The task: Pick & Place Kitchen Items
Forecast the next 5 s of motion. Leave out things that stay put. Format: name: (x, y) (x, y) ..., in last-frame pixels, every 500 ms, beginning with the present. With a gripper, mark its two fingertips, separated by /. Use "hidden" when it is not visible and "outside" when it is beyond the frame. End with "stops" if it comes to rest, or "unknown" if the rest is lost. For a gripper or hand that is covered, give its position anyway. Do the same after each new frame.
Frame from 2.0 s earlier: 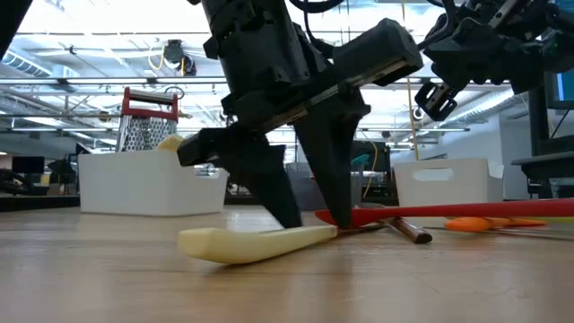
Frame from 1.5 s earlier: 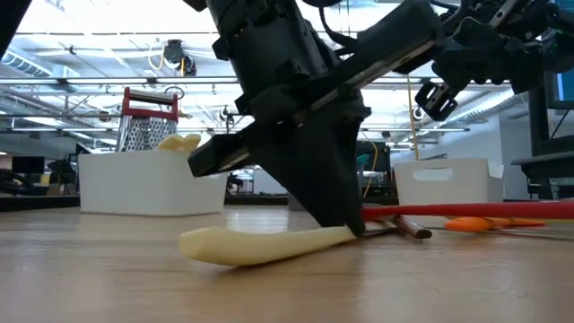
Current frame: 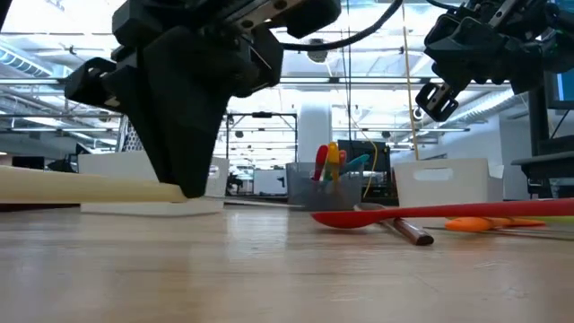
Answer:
cream-handled knife: (135, 191) (202, 92) (192, 78) (182, 65) (180, 88) (156, 109) (155, 137) (155, 166) (152, 172) stops
robot's left gripper: (183, 195)/(185, 194) (247, 101)/(249, 101) (211, 71)/(212, 70) (177, 76)/(178, 76) (172, 94)/(173, 94) (150, 121)/(151, 121) (152, 154)/(153, 154) (145, 153)/(161, 158) (135, 143)/(163, 149) (191, 121)/(217, 115) (241, 92)/(269, 73)
robot's right gripper: (425, 59)/(425, 60) (425, 59)/(425, 60) (425, 59)/(425, 60) (429, 57)/(428, 58) (446, 47)/(445, 48) (446, 47)/(445, 48) (446, 47)/(446, 48) (447, 53)/(447, 53) (448, 55)/(448, 56) (471, 54)/(471, 55) outside

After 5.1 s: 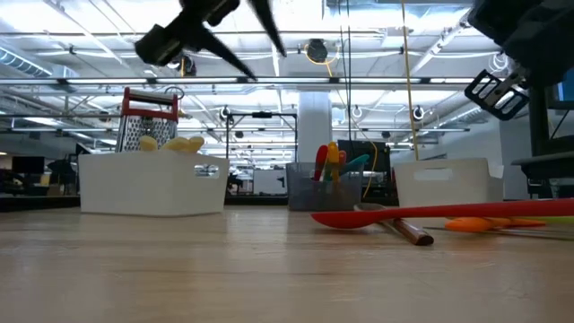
red silicone spoon: (447, 213) (447, 213) (447, 213) (447, 213) (441, 213) (433, 214) (426, 214) (435, 214) stops
orange silicone spoon: (494, 223) (494, 223) (494, 223) (494, 223) (494, 223) (494, 223) (494, 223) (509, 225) (503, 224) (503, 224) (513, 225)
robot's left gripper: (255, 84)/(281, 62) (235, 56)/(262, 28) (181, 29)/outside outside (170, 29)/outside (185, 51)/(190, 3) (201, 63)/(207, 19) (207, 67)/(213, 25) (206, 67)/(212, 24) stops
robot's right gripper: outside outside/(534, 10) (483, 11)/(452, 45) (470, 124)/(440, 144) (476, 222)/(454, 224) (480, 225)/(456, 226) (501, 240)/(475, 237) (520, 242)/(497, 242) (517, 240)/(498, 241) (513, 239)/(492, 240) (542, 238)/(504, 243)

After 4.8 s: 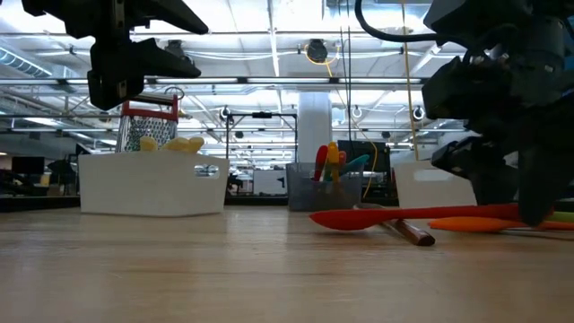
red silicone spoon: (432, 214) (441, 214) (445, 214) (449, 214) (450, 214) (450, 214) (450, 214) (440, 193) (430, 156) (434, 114) (450, 92)
orange silicone spoon: (504, 224) (526, 226) (535, 227) (546, 228) stops
thin metal knife: (518, 233) (524, 235) (526, 235) (531, 237) stops
robot's left gripper: (204, 67)/(209, 23) (203, 68)/(208, 25) (204, 68)/(208, 25) (204, 68)/(208, 25) (204, 68)/(208, 25) (205, 69)/(210, 27) (214, 75)/(220, 36) (214, 75)/(220, 37) (214, 75)/(219, 37) (222, 87)/(228, 58) (238, 103)/(247, 84)
robot's right gripper: (531, 238)/(497, 242) (541, 238)/(508, 242) (558, 237)/(520, 243) (563, 233)/(525, 242) (532, 226)/(502, 236) (515, 227)/(488, 236) (511, 232)/(496, 236) (507, 232)/(498, 235) (475, 164)/(469, 171) (435, 102)/(438, 110) (453, 96)/(458, 101)

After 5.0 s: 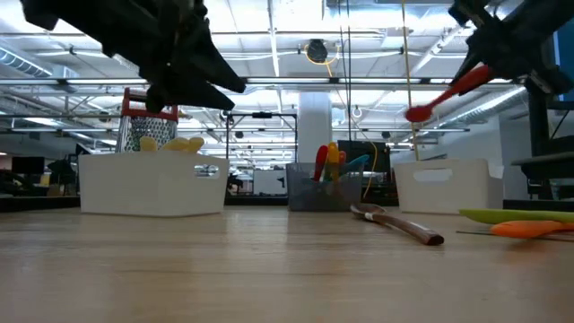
red silicone spoon: (450, 92) (457, 113) (442, 159) (425, 175) (419, 176) stops
robot's left gripper: (238, 103)/(247, 84) (244, 118)/(256, 107) (243, 123)/(256, 114) (252, 125)/(262, 111) (253, 125)/(262, 110) (252, 122)/(261, 106) (253, 122)/(264, 102) (266, 94)/(275, 72) (233, 56)/(236, 35) (181, 62)/(172, 40) (148, 74)/(133, 55)
robot's right gripper: (453, 96)/(458, 101) (458, 112)/(464, 116) (438, 153)/(443, 157) (416, 152)/(422, 164) (395, 91)/(397, 107) (420, 71)/(425, 84) (522, 86)/(522, 87) (565, 128)/(565, 128) (558, 137)/(558, 137) (554, 139)/(554, 139) (563, 143)/(563, 143)

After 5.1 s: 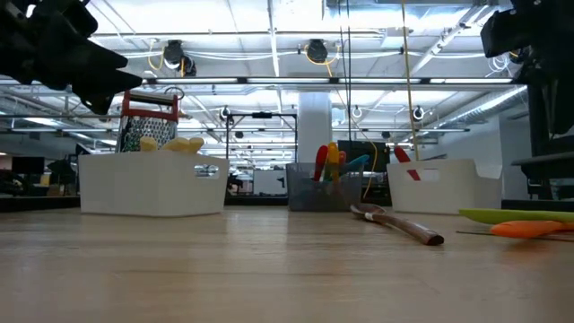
green silicone spoon: (552, 217) (552, 217) (552, 217) (552, 217) (552, 217) (552, 217) (552, 217) (526, 178) (483, 114) (441, 49) (411, 57)
robot's left gripper: (144, 77)/(128, 58) (137, 78)/(120, 58) (136, 84)/(119, 65) (135, 88)/(118, 70) (135, 88)/(118, 71) (134, 94)/(116, 78) (133, 96)/(115, 81) (133, 97)/(115, 83) (131, 102)/(113, 88) stops
robot's right gripper: (562, 143)/(562, 143) outside outside outside outside outside outside outside outside (468, 86)/(472, 91) (397, 72)/(399, 75)

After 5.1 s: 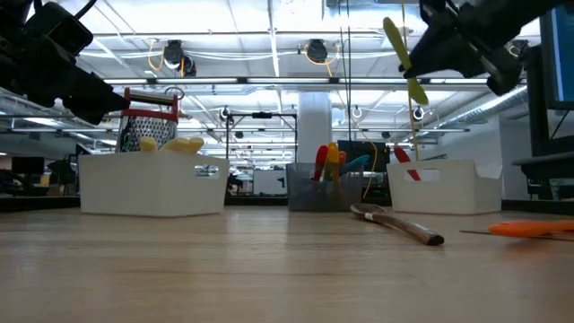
green silicone spoon: (405, 62) (430, 123) (432, 154) (429, 161) (426, 169) (423, 176) stops
robot's left gripper: (130, 104)/(112, 90) (130, 104)/(113, 89) (130, 105)/(113, 89) (130, 105)/(113, 89) (130, 105)/(113, 89) (130, 105)/(113, 89) (132, 98)/(116, 80) (135, 85)/(119, 65) (126, 31)/(98, 2) (124, 18)/outside (124, 20)/outside
robot's right gripper: (400, 79)/(402, 81) (427, 133)/(428, 135) (429, 164)/(431, 167) (428, 163)/(430, 169) (426, 159)/(429, 166) (414, 82)/(413, 90) (416, 60)/(414, 69) (421, 42)/(418, 52) (424, 32)/(420, 41) outside outside/(382, 13)

